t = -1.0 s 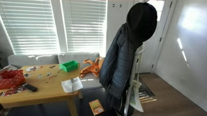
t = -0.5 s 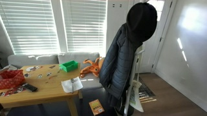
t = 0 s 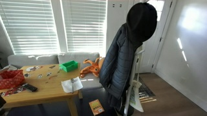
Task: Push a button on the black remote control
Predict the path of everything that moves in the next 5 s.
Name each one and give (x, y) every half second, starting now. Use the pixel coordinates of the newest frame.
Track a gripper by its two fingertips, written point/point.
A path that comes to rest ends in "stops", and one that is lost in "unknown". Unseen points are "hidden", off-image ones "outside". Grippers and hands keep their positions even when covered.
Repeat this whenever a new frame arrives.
gripper: (2, 114)/outside (14, 93)/outside (17, 86)/(10, 88) (17, 84)/(17, 84) (21, 83)/(21, 83) (22, 84)/(22, 84) (23, 84)/(23, 84) stops

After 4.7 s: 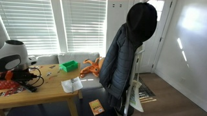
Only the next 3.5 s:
gripper: (25, 84)/(25, 84) (25, 84)/(25, 84) (24, 85)/(24, 85) (25, 85)/(25, 85) (25, 85)/(24, 85) (22, 84)/(21, 84) (27, 81)/(20, 82) (21, 84)/(5, 85)

